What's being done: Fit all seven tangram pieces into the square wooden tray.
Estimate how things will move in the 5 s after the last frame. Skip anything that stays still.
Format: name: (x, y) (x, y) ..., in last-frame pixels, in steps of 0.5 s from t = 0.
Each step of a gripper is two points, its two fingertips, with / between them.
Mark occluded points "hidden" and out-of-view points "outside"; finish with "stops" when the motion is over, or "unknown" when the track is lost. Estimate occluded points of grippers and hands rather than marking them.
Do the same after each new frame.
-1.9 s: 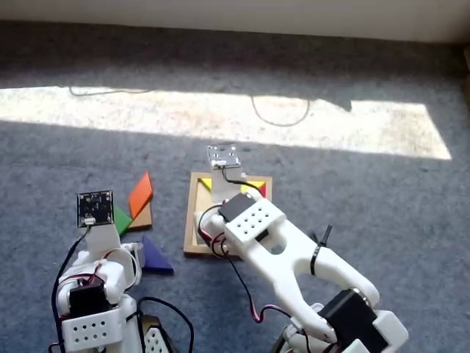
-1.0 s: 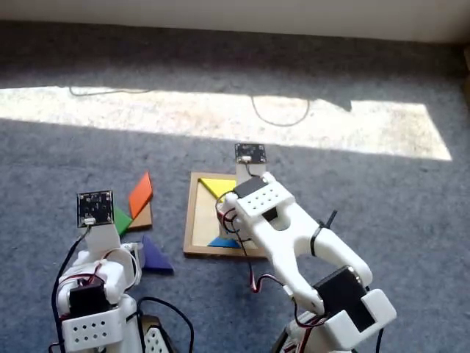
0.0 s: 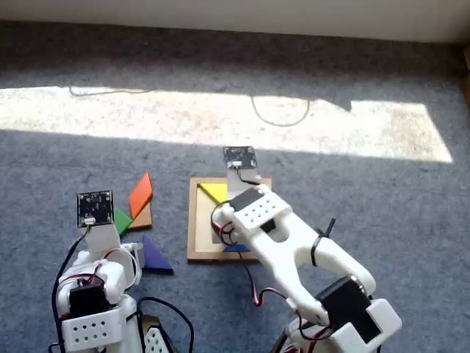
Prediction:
square wooden tray: (230, 219) (236, 223) (242, 227) (241, 223) (238, 216) (236, 211) stops
large yellow triangle: (231, 196) (234, 199) (237, 203) (239, 199) (240, 193) (242, 188) stops
small blue triangle: (238, 246) hidden hidden hidden hidden hidden hidden hidden (246, 237) stops
left gripper: (130, 263)/(140, 262) (130, 263)/(140, 262) (130, 263)/(140, 262) (130, 263)/(140, 262) (130, 263)/(140, 262) (130, 263)/(139, 262) (129, 263)/(139, 261) (129, 262)/(138, 261) (122, 257)/(131, 255) (100, 235)/(123, 239) (104, 205)/(139, 215)
right gripper: (217, 242)/(242, 237) (228, 262)/(250, 254) (239, 282)/(259, 271) (231, 268)/(250, 258) (218, 245)/(237, 238) (214, 227)/(232, 223) (243, 227)/(258, 225) (271, 227)/(285, 227) (294, 229)/(306, 230) stops

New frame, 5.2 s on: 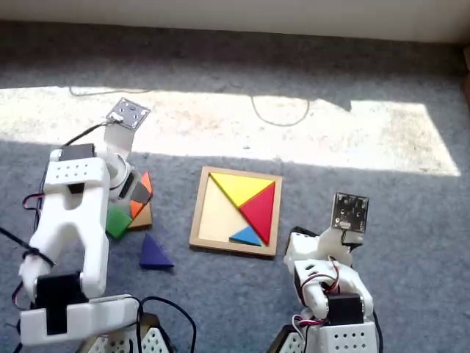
orange parallelogram: (140, 195) (139, 194) (137, 193) (158, 197) (184, 201) (210, 206) (215, 204) (214, 200) (214, 196) stops
left gripper: (110, 190)/(148, 201) (119, 190)/(147, 200) (127, 190)/(147, 198) (148, 191)/(169, 196) (173, 193)/(197, 194) (197, 194)/(224, 192) (198, 187)/(223, 186) (194, 179)/(214, 178) (189, 171)/(205, 171) (150, 197)/(181, 192) (112, 224)/(156, 212)

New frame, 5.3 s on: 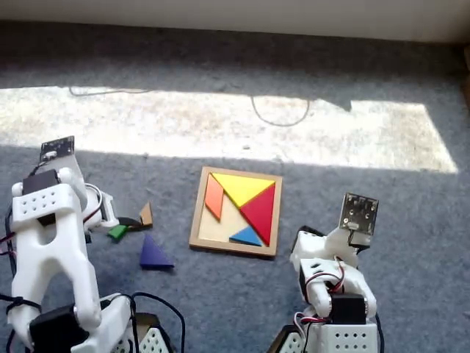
small brown triangle: (142, 218) (142, 218) (142, 218) (142, 218) (139, 219) hidden hidden hidden (227, 205) stops
left gripper: (88, 240)/(142, 224) (101, 224)/(148, 220) (114, 208)/(153, 216) (125, 210)/(157, 224) (131, 216)/(155, 230) (150, 215)/(169, 228) (179, 213)/(196, 224) (206, 209)/(222, 218) (221, 203)/(243, 209) (221, 200)/(256, 207) (209, 197)/(240, 209)

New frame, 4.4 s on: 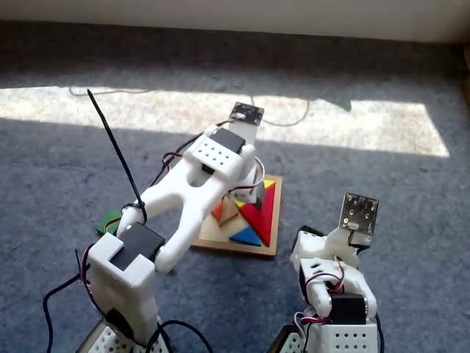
left gripper: (223, 201)/(259, 207) (211, 198)/(243, 209) (200, 194)/(226, 207) (185, 185)/(201, 192) (135, 197)/(163, 208) (95, 223)/(129, 238) (107, 223)/(134, 237) (137, 218)/(162, 232) (167, 212)/(191, 226) (198, 208)/(220, 223) (215, 210)/(239, 227)

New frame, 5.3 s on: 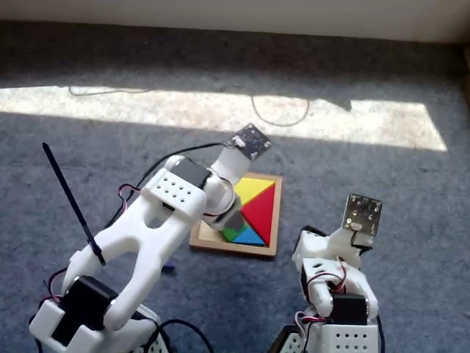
medium purple triangle: (154, 255) (154, 255) (154, 255) (154, 255) (154, 255) (154, 255) (160, 253) (160, 263) (159, 272) stops
left gripper: (215, 210)/(242, 229) (199, 207)/(215, 218) (175, 215)/(203, 225) (151, 224)/(191, 232) (127, 232)/(178, 239) (128, 265)/(181, 258) (145, 257)/(178, 250) (129, 242)/(154, 232) (112, 226)/(131, 214) (72, 236)/(88, 225) (27, 253)/(40, 242)
right gripper: (304, 229)/(315, 232) (304, 229)/(315, 232) (304, 229)/(315, 232) (304, 229)/(315, 232) (304, 229)/(315, 232) (304, 229)/(315, 232) (304, 229)/(315, 232) (304, 235)/(315, 237) (303, 240)/(314, 241) (258, 259)/(273, 253) (203, 282)/(222, 267)

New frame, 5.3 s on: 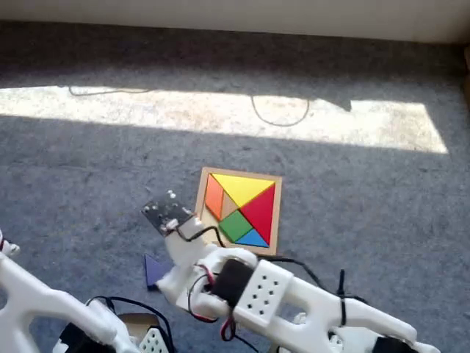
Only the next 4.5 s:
medium purple triangle: (159, 274) hidden hidden hidden hidden hidden hidden hidden hidden (212, 227)
left gripper: (0, 263)/(12, 253) (0, 268)/(5, 259) (0, 268)/(5, 259) (0, 268)/(5, 259) (0, 268)/(5, 259) (0, 268)/(9, 260) (0, 268)/(9, 260) (0, 268)/(9, 260) (7, 263)/(17, 254) (44, 238)/(59, 227)
right gripper: (169, 296)/(191, 276) (150, 290)/(173, 270) (148, 286)/(167, 269) (149, 285)/(166, 270) (140, 272)/(158, 257) (171, 238)/(191, 224) (181, 239)/(201, 225) (191, 239)/(211, 225) (207, 241)/(227, 227) (248, 249)/(266, 239)

